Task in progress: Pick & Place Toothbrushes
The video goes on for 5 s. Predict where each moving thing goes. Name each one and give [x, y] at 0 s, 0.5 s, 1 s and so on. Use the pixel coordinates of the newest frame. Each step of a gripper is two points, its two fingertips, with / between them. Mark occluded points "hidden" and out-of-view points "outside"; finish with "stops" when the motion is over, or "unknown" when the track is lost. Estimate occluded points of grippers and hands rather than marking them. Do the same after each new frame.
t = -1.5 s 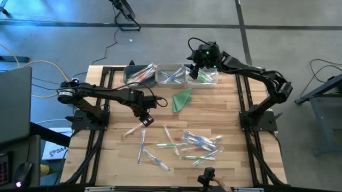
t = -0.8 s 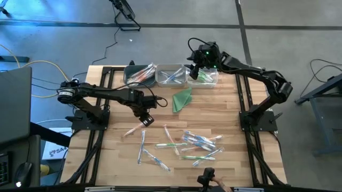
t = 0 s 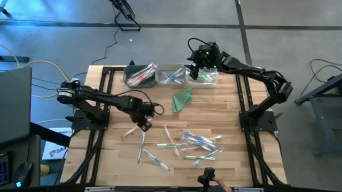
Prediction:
wrapped orange toothbrush: [138, 127] [137, 127] [136, 126] [136, 125] [136, 125] [134, 126] [134, 115] [135, 89] [136, 72] [138, 64] [140, 69]
robot's left gripper: [140, 121]/[142, 124] [141, 121]/[143, 124] [140, 122]/[142, 124] [140, 122]/[142, 124] [141, 123]/[141, 124] [141, 124]/[141, 124] [136, 118]/[137, 118] [139, 88]/[140, 89] [140, 62]/[140, 62] [143, 62]/[143, 62] [145, 67]/[145, 67]

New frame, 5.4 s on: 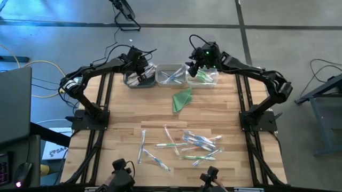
robot's right gripper: [186, 63]/[189, 58] [185, 63]/[189, 59] [185, 63]/[189, 59] [185, 63]/[189, 59] [185, 64]/[188, 60] [181, 70]/[184, 65] [183, 81]/[186, 76] [186, 103]/[187, 97] [190, 122]/[190, 115] [186, 132]/[186, 126] [186, 135]/[187, 129]

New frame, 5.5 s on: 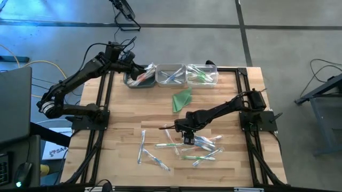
wrapped blue toothbrush: [199, 138] [200, 134] [199, 131] [193, 115] [186, 102] [181, 94] [178, 85] [174, 76] [173, 71] [172, 71] [171, 75]
robot's left gripper: [144, 69]/[146, 71] [144, 68]/[146, 71] [144, 68]/[146, 71] [144, 68]/[146, 71] [144, 69]/[146, 71] [144, 69]/[146, 71] [144, 66]/[146, 69] [134, 62]/[136, 66] [124, 72]/[127, 76] [120, 75]/[122, 79] [119, 74]/[122, 79]
robot's right gripper: [186, 135]/[187, 129] [186, 133]/[187, 132] [187, 129]/[187, 129] [184, 109]/[184, 108] [173, 90]/[174, 89] [173, 84]/[174, 83] [173, 74]/[173, 74] [170, 64]/[171, 63] [164, 59]/[165, 58] [165, 61]/[165, 61] [166, 64]/[166, 64]

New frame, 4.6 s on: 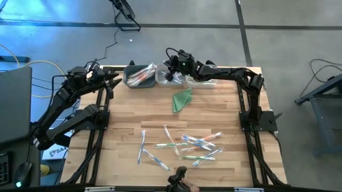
robot's right gripper: [165, 62]/[165, 62] [166, 66]/[166, 65] [166, 67]/[166, 66] [166, 69]/[166, 67] [165, 70]/[168, 66] [164, 69]/[167, 63] [169, 80]/[171, 74] [176, 96]/[177, 91] [174, 100]/[175, 98] [170, 94]/[171, 93] [172, 98]/[172, 98]

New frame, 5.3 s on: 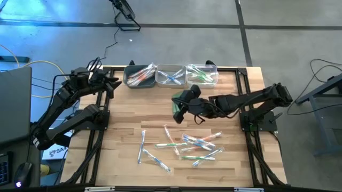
robot's left gripper: [119, 79]/[122, 82] [120, 79]/[121, 81] [119, 81]/[120, 82] [116, 84]/[116, 84] [118, 79]/[118, 79] [127, 83]/[127, 83] [133, 91]/[133, 91] [144, 104]/[144, 104] [145, 114]/[145, 114] [140, 132]/[140, 132] [141, 139]/[141, 139]
robot's right gripper: [173, 99]/[173, 99] [180, 95]/[180, 95] [183, 95]/[183, 95] [181, 93]/[181, 93] [179, 87]/[179, 87] [179, 88]/[179, 88] [180, 85]/[180, 84] [180, 85]/[180, 85] [181, 84]/[181, 84] [182, 87]/[182, 86] [184, 90]/[184, 90]

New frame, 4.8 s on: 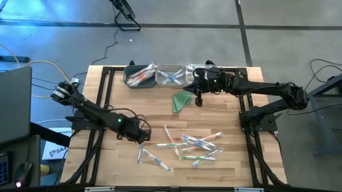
wrapped blue toothbrush: [141, 147] [141, 147] [141, 147] [142, 148] [144, 150] [145, 151] [145, 150] [145, 150] [143, 140] [140, 129] [139, 122]
robot's left gripper: [140, 139]/[140, 139] [139, 140]/[140, 140] [139, 139]/[144, 139] [143, 143]/[147, 143] [144, 144]/[148, 144] [144, 143]/[147, 143] [144, 143]/[144, 143] [144, 143]/[144, 143] [144, 140]/[145, 141] [137, 128]/[137, 128] [147, 107]/[147, 107]

